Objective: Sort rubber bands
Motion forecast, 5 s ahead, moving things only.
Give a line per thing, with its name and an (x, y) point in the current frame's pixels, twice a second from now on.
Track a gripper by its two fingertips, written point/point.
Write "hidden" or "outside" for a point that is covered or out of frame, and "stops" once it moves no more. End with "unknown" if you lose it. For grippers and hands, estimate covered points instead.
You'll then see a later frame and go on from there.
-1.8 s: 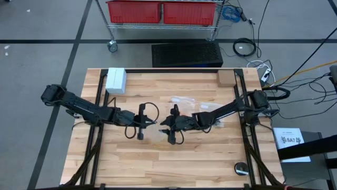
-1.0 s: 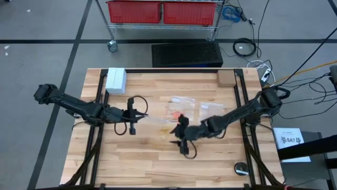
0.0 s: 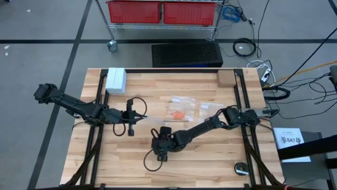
robot's right gripper: (157, 147)/(158, 140) (160, 145)/(160, 144) (158, 143)/(158, 143) (156, 127)/(156, 127) (154, 126)/(154, 126) (157, 118)/(157, 118) (157, 119)/(157, 119) (156, 121)/(156, 121) (156, 122)/(156, 121) (154, 125)/(155, 120) (156, 122)/(156, 122)

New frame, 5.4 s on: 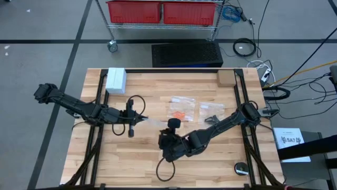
robot's right gripper: (159, 133)/(160, 130) (170, 143)/(172, 135) (169, 138)/(170, 131) (169, 140)/(169, 135) (172, 141)/(172, 140) (185, 143)/(185, 143) (184, 150)/(186, 144) (183, 139)/(182, 134) (182, 140)/(181, 138) (173, 136)/(173, 136) (177, 124)/(177, 124)

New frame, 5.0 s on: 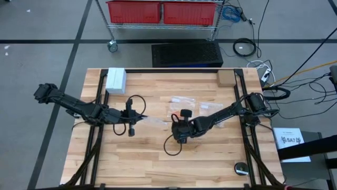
robot's right gripper: (177, 124)/(177, 124) (188, 129)/(188, 129) (171, 141)/(171, 141) (161, 136)/(161, 136) (158, 128)/(158, 128) (180, 124)/(180, 124) (177, 127)/(177, 127) (175, 127)/(175, 124) (172, 130)/(176, 122) (171, 130)/(176, 123) (177, 129)/(177, 128)

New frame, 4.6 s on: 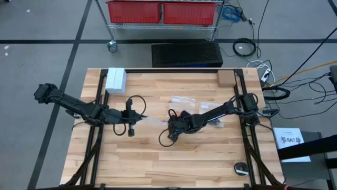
robot's left gripper: (146, 117)/(146, 117) (146, 117)/(146, 117) (146, 117)/(146, 117) (146, 117)/(146, 117) (147, 117)/(147, 117) (147, 117)/(147, 117) (147, 119)/(147, 119) (147, 119)/(147, 119) (147, 119)/(147, 119) (147, 123)/(147, 123) (148, 125)/(148, 125)
robot's right gripper: (172, 130)/(176, 124) (177, 129)/(177, 128) (172, 130)/(172, 130) (157, 124)/(157, 124) (155, 121)/(155, 121) (154, 120)/(154, 120) (155, 116)/(155, 116) (155, 122)/(155, 122) (152, 118)/(152, 118) (152, 117)/(152, 116) (154, 122)/(154, 119)

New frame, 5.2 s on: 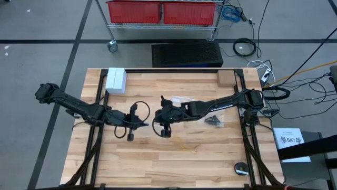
robot's right gripper: (154, 121)/(154, 121) (152, 122)/(152, 121) (150, 125)/(151, 118) (151, 121)/(151, 114) (155, 122)/(155, 115) (157, 122)/(158, 116) (158, 124)/(159, 117) (165, 133)/(166, 126) (158, 133)/(159, 127) (157, 125)/(157, 125) (156, 124)/(156, 124)

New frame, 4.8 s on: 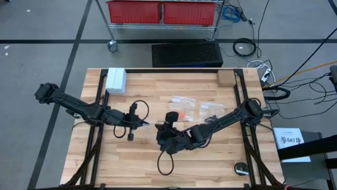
clear plastic zip bag: (157, 128) (157, 128) (157, 128) (157, 128) (157, 128) (157, 128) (157, 127) (157, 123) (157, 118) (157, 117) (156, 113)
robot's left gripper: (149, 124)/(149, 124) (148, 123)/(148, 123) (148, 123)/(148, 123) (148, 123)/(148, 123) (148, 123)/(148, 123) (148, 124)/(148, 124) (148, 123)/(148, 123) (149, 118)/(149, 118) (148, 113)/(148, 113) (148, 112)/(148, 112) (145, 108)/(145, 108)
robot's right gripper: (156, 125)/(156, 125) (156, 124)/(156, 124) (154, 121)/(154, 121) (154, 115)/(154, 115) (153, 115)/(153, 115) (153, 113)/(153, 113) (155, 108)/(155, 108) (160, 109)/(160, 109) (157, 110)/(157, 110) (151, 109)/(151, 109) (175, 115)/(175, 115)

